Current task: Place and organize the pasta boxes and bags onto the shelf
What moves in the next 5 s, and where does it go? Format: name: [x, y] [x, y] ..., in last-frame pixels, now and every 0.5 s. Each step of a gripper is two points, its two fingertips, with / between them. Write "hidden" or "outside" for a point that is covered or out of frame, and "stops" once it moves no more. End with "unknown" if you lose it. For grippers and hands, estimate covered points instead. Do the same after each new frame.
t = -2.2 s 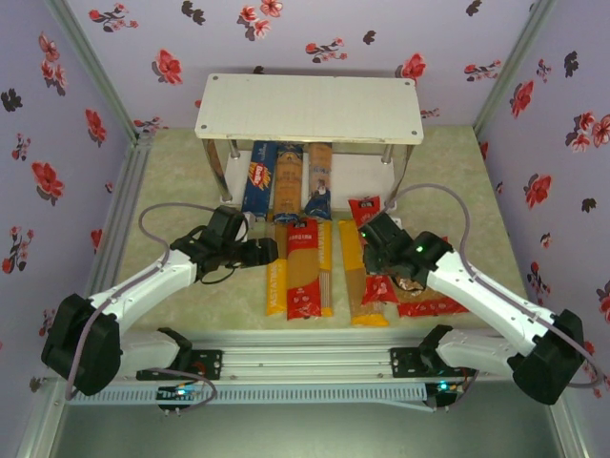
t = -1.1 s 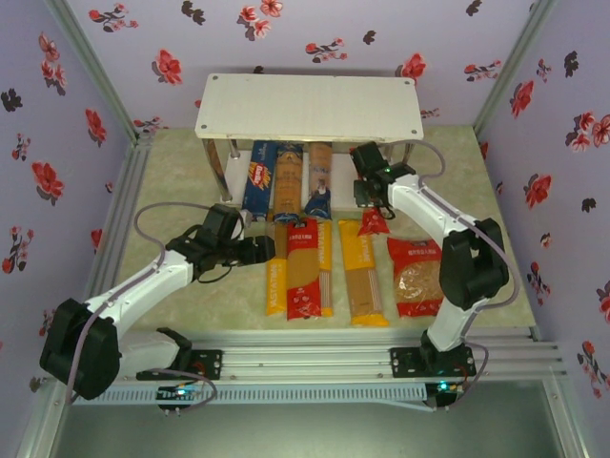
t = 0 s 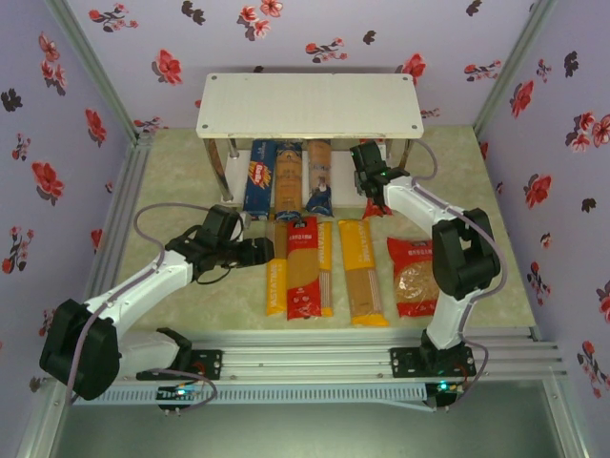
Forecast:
red spaghetti bag: [303, 268] [303, 268] [303, 268] [303, 268] [303, 268] [303, 268] [303, 268] [304, 267] [308, 268] [315, 273] [323, 281]
robot's left gripper: [249, 256]/[271, 252] [248, 256]/[270, 251] [246, 256]/[269, 251] [244, 254]/[272, 251] [260, 269]/[290, 272] [279, 267]/[311, 272] [283, 275]/[316, 279] [288, 277]/[319, 282] [299, 280]/[312, 282] [311, 284]/[313, 285] [316, 297]/[318, 298]
robot's right gripper: [374, 179]/[380, 178] [372, 173]/[378, 173] [366, 172]/[384, 171] [359, 172]/[383, 169] [371, 209]/[403, 208] [386, 224]/[422, 226] [380, 221]/[419, 221] [386, 219]/[425, 220] stops

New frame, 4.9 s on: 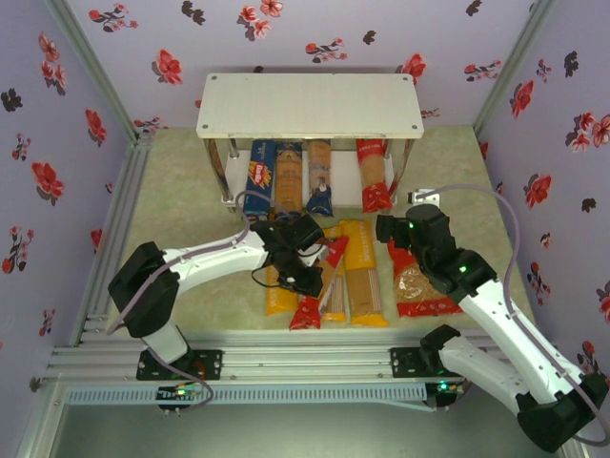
red spaghetti bag: [319, 282] [338, 275] [344, 235] [351, 195] [351, 185] [349, 182] [351, 179] stops
robot's left gripper: [314, 295]/[317, 295] [331, 287]/[334, 287] [348, 228]/[350, 228] [349, 202]/[352, 202] [344, 201]/[347, 201] [348, 192]/[350, 192] [349, 189]/[351, 189] [344, 183]/[353, 183] [348, 171]/[357, 172] [348, 194]/[351, 195] [322, 214]/[341, 224]
robot's right gripper: [387, 217]/[426, 218] [389, 208]/[429, 211] [394, 198]/[435, 201] [398, 188]/[440, 191] [397, 188]/[439, 191] [395, 189]/[436, 191] [395, 192]/[436, 194] [396, 194]/[437, 196] [395, 196]/[436, 199] [404, 205]/[445, 209] [408, 250]/[443, 261]

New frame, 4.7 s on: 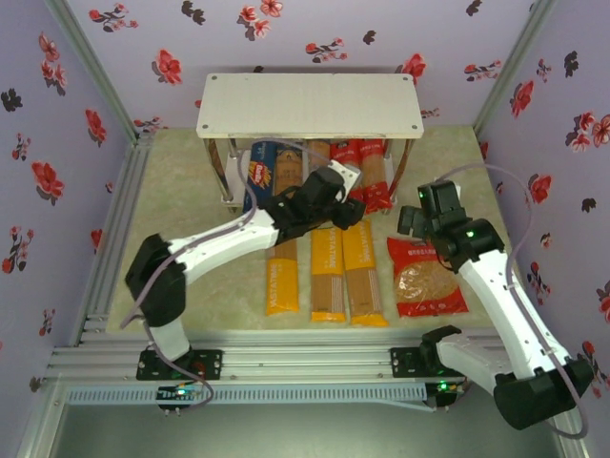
red bag of short pasta: [425, 277] [425, 276] [425, 275] [425, 275] [426, 280] [387, 281] [332, 274] [307, 273] [289, 273] [287, 268] [289, 266]
robot's left gripper: [346, 198]/[360, 204] [307, 222]/[326, 229] [290, 214]/[309, 220] [280, 208]/[299, 213] [276, 211]/[294, 215] [259, 225]/[278, 229] [243, 234]/[264, 239] [239, 240]/[260, 245] [235, 244]/[259, 251] [250, 267]/[282, 271] [260, 267]/[295, 270]
robot's right gripper: [411, 218]/[450, 225] [404, 255]/[438, 268] [406, 264]/[438, 279] [415, 266]/[421, 268] [420, 272]/[422, 273] [389, 270]/[392, 271] [326, 268]/[328, 269] [288, 257]/[291, 258] [264, 243]/[283, 251] [319, 212]/[351, 215] [334, 216]/[368, 217]

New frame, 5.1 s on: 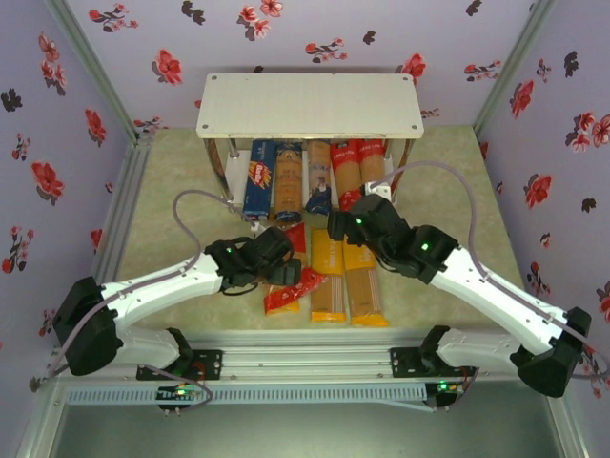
red bag of short pasta: [289, 266] [286, 266] [266, 266] [244, 272] [239, 278] [240, 279] [237, 277] [232, 273] stops
robot's left gripper: [258, 267]/[293, 270] [259, 275]/[274, 275] [254, 269]/[255, 269] [223, 270]/[234, 270] [223, 271]/[235, 270] [214, 283]/[229, 281] [208, 287]/[228, 281] [197, 272]/[218, 264] [199, 255]/[234, 251] [205, 270]/[240, 269] [216, 276]/[240, 275]
robot's right gripper: [337, 217]/[371, 218] [342, 218]/[377, 220] [343, 218]/[377, 220] [340, 216]/[374, 218] [346, 229]/[380, 229] [357, 277]/[389, 276] [353, 282]/[385, 282] [352, 285]/[383, 285] [351, 285]/[382, 285] [348, 281]/[380, 281] [349, 279]/[381, 279]

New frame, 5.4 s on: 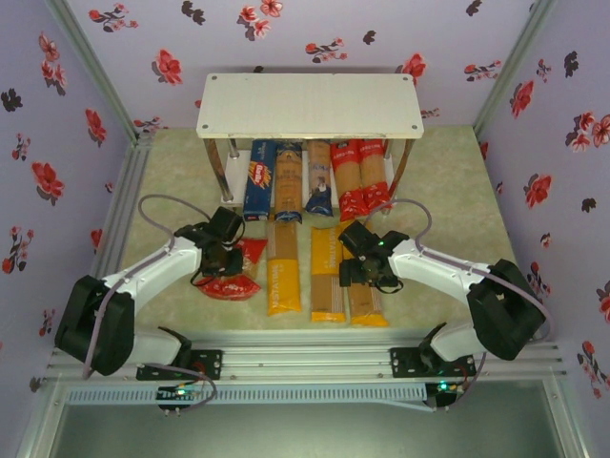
red bag of short pasta: [232, 269] [229, 255] [229, 171] [237, 88] [242, 84] [247, 83] [250, 87] [250, 87] [247, 91] [244, 96] [244, 96]
robot's left gripper: [231, 268]/[232, 268] [225, 255]/[227, 255] [213, 162]/[215, 162] [225, 84]/[227, 85] [237, 73]/[238, 73] [235, 79]/[238, 79] [216, 80]/[253, 81] [210, 81]/[235, 81] [218, 99]/[232, 99] [212, 116]/[241, 116] [208, 117]/[240, 115]
robot's right gripper: [350, 279]/[381, 279] [347, 274]/[379, 275] [343, 266]/[375, 266] [341, 258]/[373, 257] [343, 257]/[375, 256] [345, 260]/[378, 259] stops

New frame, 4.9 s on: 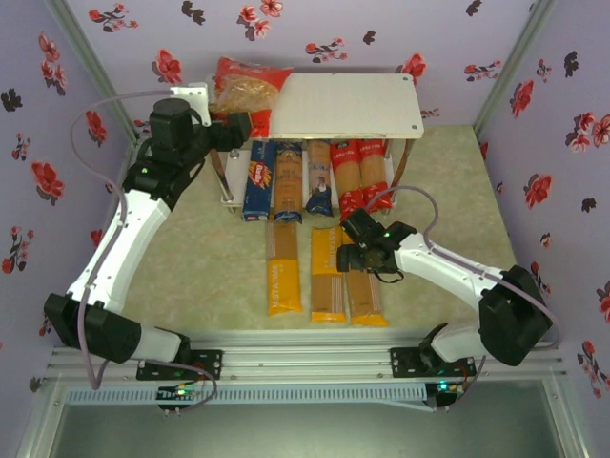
yellow spaghetti bag: [362, 272] [362, 272] [362, 272] [362, 272] [365, 272] [371, 273] [378, 275] [396, 218] [410, 107] [412, 63] [396, 71]
robot's left gripper: [212, 116]/[243, 115] [169, 97]/[209, 96] [200, 224]/[227, 222] [220, 251]/[244, 246] [223, 246]/[247, 241] [227, 248]/[250, 243] [229, 248]/[252, 243] [230, 243]/[255, 238] [231, 232]/[256, 228] stops
robot's right gripper: [347, 263]/[379, 263] [352, 262]/[384, 263] [361, 277]/[392, 278] [350, 283]/[382, 285] [347, 289]/[378, 290] [356, 288]/[369, 289] [373, 292]/[379, 292] [397, 245]/[404, 246] [405, 142]/[414, 142] [404, 102]/[413, 102] [391, 105]/[399, 104]

